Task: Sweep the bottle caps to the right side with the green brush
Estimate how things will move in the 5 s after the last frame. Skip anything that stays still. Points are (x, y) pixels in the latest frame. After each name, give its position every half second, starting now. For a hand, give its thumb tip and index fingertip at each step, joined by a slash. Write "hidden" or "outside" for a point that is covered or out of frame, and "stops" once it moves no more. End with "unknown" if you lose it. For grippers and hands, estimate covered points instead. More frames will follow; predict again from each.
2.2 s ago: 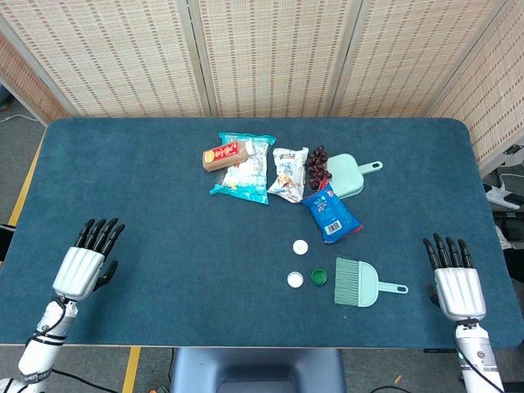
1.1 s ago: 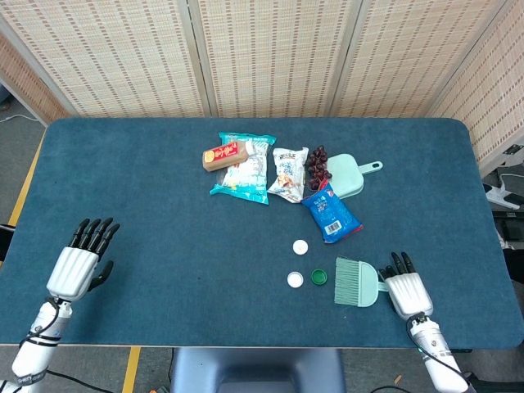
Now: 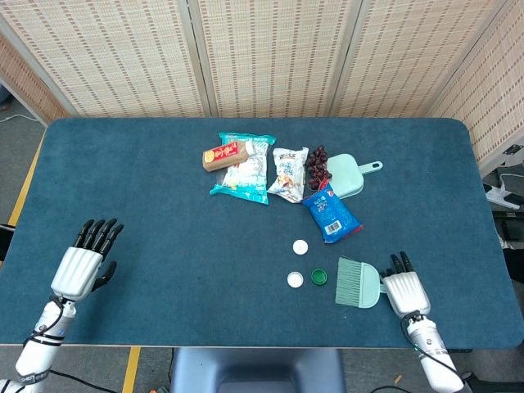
green hand brush: (366, 284) (366, 284) (369, 273) (344, 265) (307, 265) (308, 265) (329, 262) (360, 262) (395, 260) (394, 257) (340, 255)
green bottle cap: (318, 277) (318, 277) (318, 277) hidden hidden hidden hidden hidden hidden (362, 260) hidden
left robot hand: (115, 262)/(123, 225) (114, 264)/(122, 227) (116, 267)/(124, 231) (118, 271)/(126, 235) stops
right robot hand: (391, 289)/(382, 275) (390, 288)/(382, 275) (395, 278)/(386, 264) (367, 265)/(357, 253) (327, 259)/(315, 249) (328, 258)/(317, 248) (349, 255)/(338, 246) (382, 257)/(370, 248) (416, 258)/(404, 247) (414, 255)/(402, 243) (362, 249)/(349, 239)

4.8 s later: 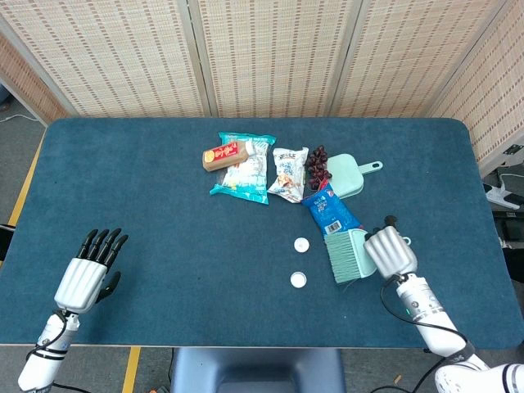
green hand brush: (361, 255) (309, 255) (315, 248) (334, 245) (320, 244) (316, 251) (340, 251) (366, 258) (366, 255) (346, 260) (361, 258)
white bottle cap: (301, 245) hidden hidden (308, 243) hidden hidden (312, 243) (336, 249) (337, 251) hidden hidden
right robot hand: (382, 251)/(368, 240) (332, 247)/(319, 238) (337, 243)/(325, 234) (355, 241)/(344, 232) (341, 240)/(329, 230) (338, 246)/(328, 237) (361, 247)/(353, 237) (388, 256)/(379, 244) (389, 251)/(377, 241) (369, 253)/(359, 243) (382, 253)/(374, 243)

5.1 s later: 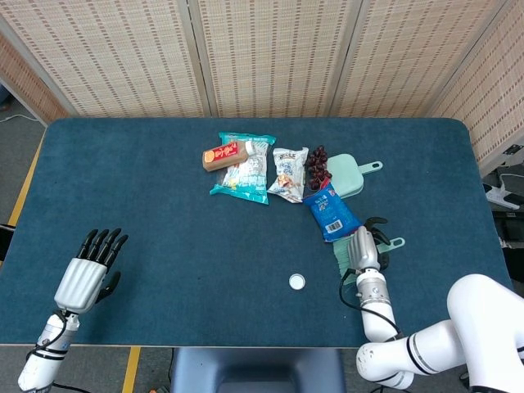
green hand brush: (364, 257) (397, 258) (401, 258) (343, 262) (298, 272) (312, 264) (342, 258) (370, 257) (393, 251) (413, 248) (385, 260)
white bottle cap: hidden (363, 250) (363, 250) hidden (363, 250) (364, 250) (364, 251) hidden hidden (381, 235) (381, 235)
white bottle cap: (297, 282) (297, 282) (297, 282) (297, 282) hidden hidden hidden hidden hidden (383, 249) hidden
right robot hand: (385, 253)/(377, 242) (417, 256)/(411, 244) (424, 256)/(415, 245) (367, 255)/(355, 245) (320, 263)/(309, 253) (333, 258)/(324, 249) (362, 255)/(354, 245) (390, 253)/(383, 243) (414, 248)/(406, 238) (435, 245)/(427, 236) (409, 259)/(400, 247)

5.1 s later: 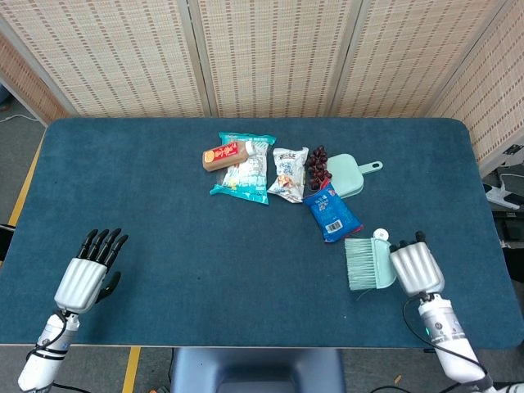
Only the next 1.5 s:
green hand brush: (377, 263) (373, 280) stops
right robot hand: (402, 263)/(392, 250) (396, 283)/(387, 265) (403, 279)/(395, 246) (418, 271)/(413, 227)

